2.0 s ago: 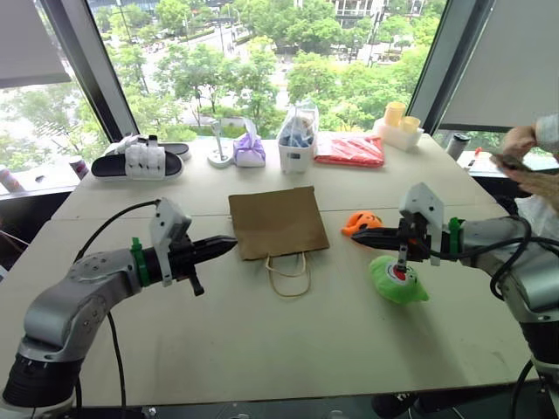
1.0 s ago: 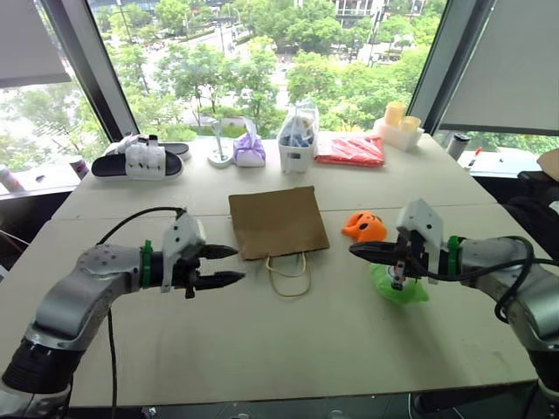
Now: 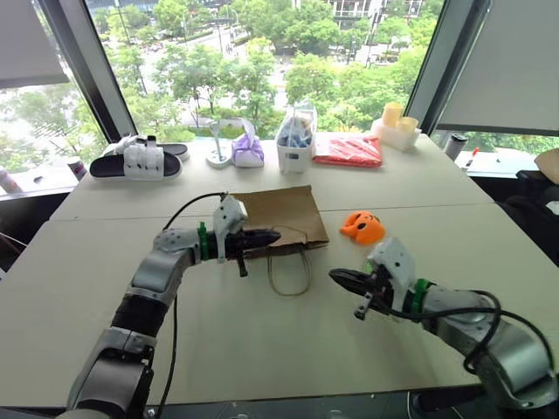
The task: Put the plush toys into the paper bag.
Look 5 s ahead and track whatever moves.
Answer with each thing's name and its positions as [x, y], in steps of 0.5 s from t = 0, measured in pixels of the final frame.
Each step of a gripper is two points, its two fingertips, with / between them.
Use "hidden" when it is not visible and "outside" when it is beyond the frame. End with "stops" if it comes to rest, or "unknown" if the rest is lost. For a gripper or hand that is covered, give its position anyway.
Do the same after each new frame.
brown paper bag: [278, 223] [272, 215] [266, 208] [283, 233] [285, 233] [283, 232] [281, 230] stops
green plush toy: [395, 279] [392, 278] [389, 276] [391, 277] [393, 277] [357, 263] [306, 255] [287, 245] [275, 246] [270, 245] [270, 245]
left gripper: [279, 234]/[281, 237] [261, 165]/[263, 168] [243, 96]/[245, 99] [286, 192]/[287, 195] [290, 196]/[292, 199] [288, 190]/[290, 193] [286, 180]/[287, 182] [283, 180]/[285, 183] [277, 179]/[279, 182] stops
right gripper: [330, 271]/[328, 274] [305, 258]/[303, 261] [280, 244]/[278, 247] [338, 230]/[331, 242] [392, 266]/[372, 289] [356, 258]/[341, 274] [304, 250]/[297, 264] [294, 234]/[283, 250] [294, 226]/[279, 245] [375, 217]/[348, 235] [359, 218]/[348, 226]

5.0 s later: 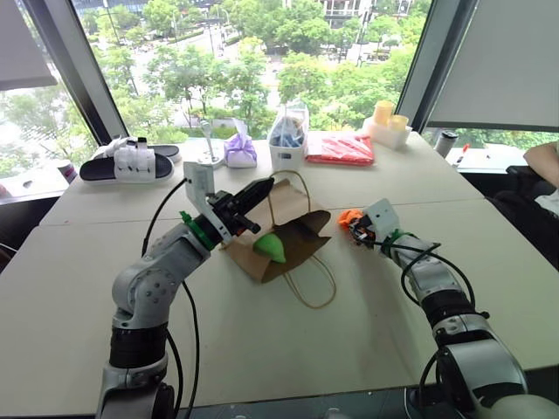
brown paper bag: [277, 230] [279, 230] [280, 230] [275, 229] [273, 230] [273, 230] [275, 230] [305, 216] [313, 226] [320, 233] [323, 233]
green plush toy: [270, 245] [271, 245] [270, 243] hidden hidden hidden [261, 237] hidden hidden hidden hidden
orange pumpkin plush toy: [357, 224] [365, 224] [299, 243] [291, 234] [286, 234] [286, 233] [287, 233] hidden hidden [334, 219] [337, 220]
left gripper: [273, 178]/[274, 181] [271, 177]/[273, 180] [274, 179]/[276, 182] [274, 179]/[276, 182] [273, 181]/[275, 183] [273, 179]/[274, 182] [272, 177]/[273, 180] [273, 152]/[275, 155] [273, 171]/[288, 178] [262, 198]/[285, 209] [273, 225]/[296, 244]
right gripper: [359, 218]/[348, 226] [367, 217]/[358, 225] [303, 237]/[295, 245] [314, 228]/[299, 241] [331, 226]/[308, 244] [326, 261]/[304, 278] [314, 264]/[311, 267] [337, 165]/[335, 168] [354, 165]/[335, 175] [379, 149]/[348, 166] [413, 189]/[394, 195]

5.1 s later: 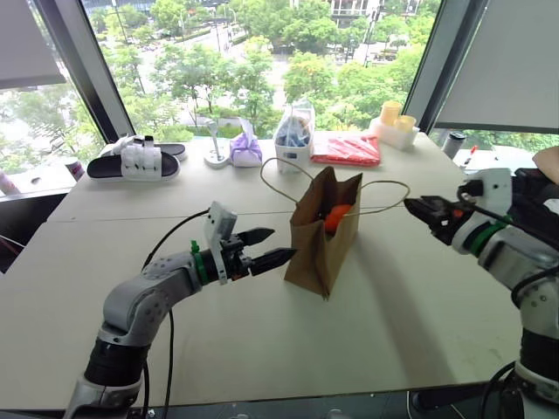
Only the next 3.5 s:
brown paper bag: [323, 233] [320, 231] [318, 228] [324, 228] [310, 225] [303, 220] [303, 228] [303, 237]
left gripper: [275, 230]/[298, 251] [292, 233]/[315, 253] [302, 232]/[321, 245] [298, 229]/[301, 232] [276, 226]/[279, 228] [269, 223]/[272, 225] [267, 223]/[270, 225] [258, 226]/[263, 240]
right gripper: [420, 196]/[404, 201] [338, 223]/[335, 225] [329, 223]/[327, 226] [358, 234]/[356, 236] [398, 249]/[397, 251] [387, 246]/[386, 249] [380, 244]/[380, 247] [379, 244]/[377, 247]

